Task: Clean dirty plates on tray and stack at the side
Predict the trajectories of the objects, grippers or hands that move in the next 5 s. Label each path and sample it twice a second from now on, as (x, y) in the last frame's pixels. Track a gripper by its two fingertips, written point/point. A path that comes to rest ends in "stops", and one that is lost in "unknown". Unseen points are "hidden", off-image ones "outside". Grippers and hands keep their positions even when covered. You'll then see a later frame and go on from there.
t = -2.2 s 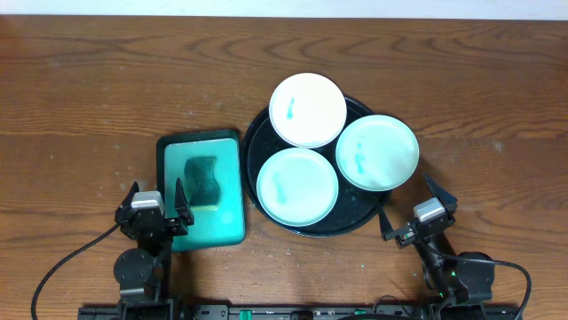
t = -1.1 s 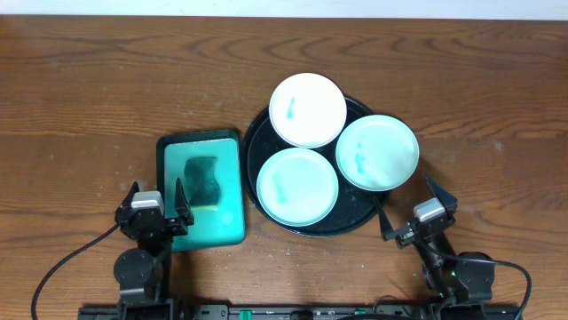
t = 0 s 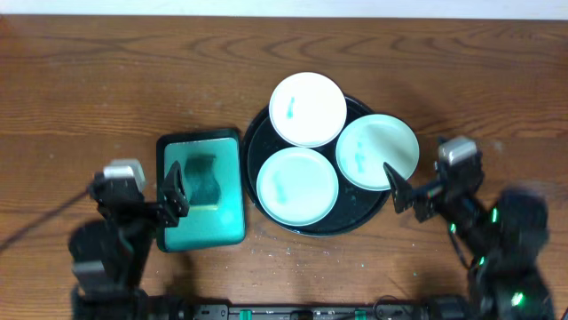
green and yellow sponge: (202, 183) (202, 183) (202, 183) (202, 183) (204, 185) (199, 179) (196, 181) (197, 191) (198, 190) (243, 179) (300, 183)
robot's left gripper: (136, 166)/(177, 164) (164, 166)/(199, 161) (175, 171)/(211, 165) (180, 184)/(208, 173) (205, 186)/(209, 184) (199, 162)/(202, 161) (188, 189)/(207, 183) (186, 187)/(204, 181) (193, 190)/(195, 189) (247, 156)/(248, 156) (307, 184)/(309, 184)
robot's right gripper: (385, 161)/(433, 138) (345, 163)/(370, 157) (332, 190)/(346, 188) (336, 175)/(336, 175) stops

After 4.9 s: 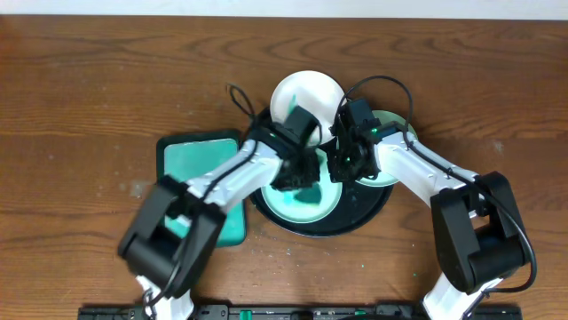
mint green plate: (301, 184) (301, 184) (304, 180) (306, 180) (305, 178) (304, 177) (302, 175) (299, 173) (260, 168) (212, 162) (191, 148)
mint green plate: (376, 148) (377, 150) (384, 152) (386, 153) (386, 157) (386, 159) (386, 157) stops
white plate: (308, 108) (309, 108) (320, 105) (322, 104) (324, 104) (326, 104) (325, 103) stops
green and yellow sponge: (305, 184) (281, 181) (295, 172) (303, 184) (289, 182) (295, 180) (271, 185) (213, 186) (203, 186) stops
robot's left gripper: (308, 181)/(310, 181) (272, 180)/(274, 179) (300, 167)/(302, 166) (328, 185)/(330, 185) (267, 175)/(269, 174) (309, 173)/(310, 173) (257, 165)/(259, 164) (194, 183)/(197, 182) (170, 172)/(197, 158) (131, 176)/(164, 155) (131, 175)/(165, 154)
robot's right gripper: (336, 172)/(336, 172) (336, 172)/(336, 172) (338, 169)/(338, 169) (340, 169)/(340, 169) (339, 169)/(339, 169) (339, 169)/(339, 169) (339, 168)/(339, 168) (333, 159)/(333, 159) (321, 125)/(321, 125) (236, 133)/(236, 133) (221, 120)/(221, 120)

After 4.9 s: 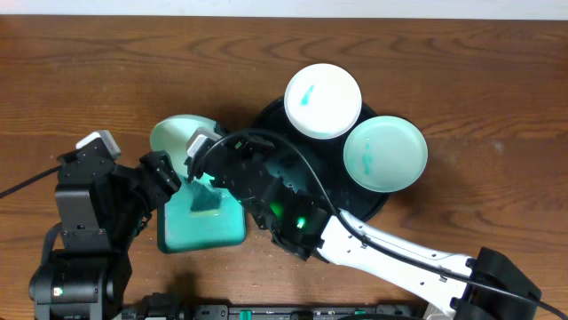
mint green plate: (189, 151) (199, 136) (208, 124) (209, 129) (209, 149) (209, 146) (209, 144) (234, 141) (359, 136) (484, 132) (507, 131)
robot's right gripper: (219, 124)/(219, 124) (226, 108)/(226, 108) (225, 108)/(225, 108) (225, 107)/(225, 107) (239, 118)/(239, 118) (222, 111)/(222, 111) (201, 117)/(201, 117) (253, 110)/(253, 110) (443, 92)/(443, 92) (501, 159)/(501, 159) (484, 147)/(484, 147)

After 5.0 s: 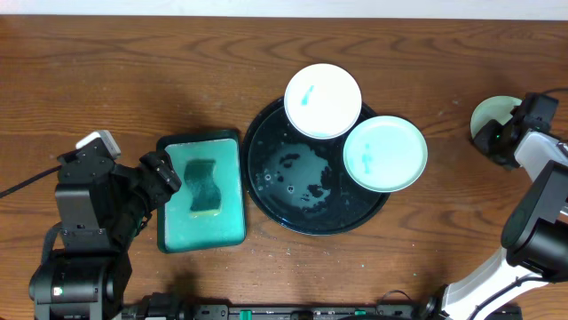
mint green plate: (507, 131) (462, 151) stops
mint green plate: (385, 154) (385, 154) (385, 154) (356, 160) (351, 165) (348, 167) (330, 177) (310, 177) (311, 170) stops
robot's left gripper: (131, 175)/(165, 154) (131, 175)/(165, 154) (131, 175)/(165, 154) (131, 175)/(165, 154) (131, 175)/(165, 154) (131, 174)/(165, 153) (131, 174)/(165, 153) (145, 179)/(178, 160) (165, 194)/(191, 180) (191, 196)/(207, 188) (192, 193)/(212, 185)
robot's right gripper: (484, 147)/(484, 147) (433, 161)/(435, 162) (407, 142)/(433, 152) (401, 155)/(401, 155) (348, 166)/(349, 165) (371, 141)/(385, 138) (359, 173)/(359, 173) (346, 170)/(346, 170) (348, 164)/(348, 164) stops

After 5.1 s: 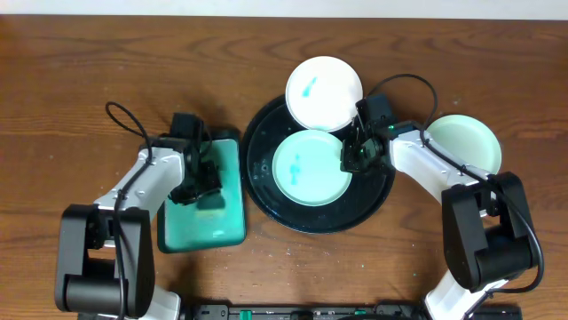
green and yellow sponge: (208, 191) (203, 176) (225, 163) (273, 155) (299, 172) (289, 172) (291, 171) (292, 172) (303, 168) (314, 163) (305, 163)
robot's left gripper: (198, 196)/(213, 191) (200, 175)/(203, 175) (202, 175)/(205, 175) (298, 150)/(301, 149) (287, 171)/(289, 170) (285, 170)/(297, 165) (274, 165)/(297, 165) (283, 170)/(302, 172) (285, 164)/(302, 166) (318, 160)/(320, 159) (300, 171)/(321, 168)

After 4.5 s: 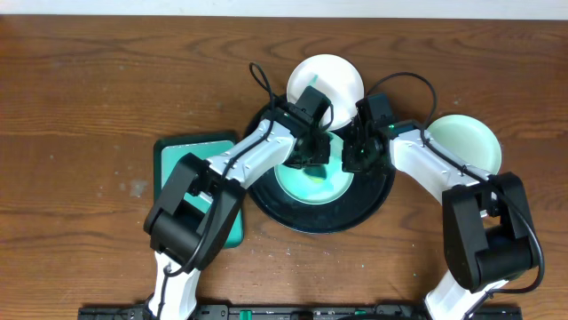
green and yellow sponge: (314, 163) (305, 163) (296, 164) (295, 166) (322, 171) (311, 168) (291, 163) (326, 165) (310, 178) (239, 181) (198, 188)
robot's left gripper: (318, 160)/(320, 159) (300, 171)/(321, 168) (309, 166)/(320, 167) (283, 162)/(285, 161) (331, 172)/(333, 172) (319, 188)/(321, 187) (287, 162)/(289, 162) (332, 171)/(334, 170) (314, 184)/(316, 184) (227, 153)/(230, 153) (190, 191)/(203, 185)

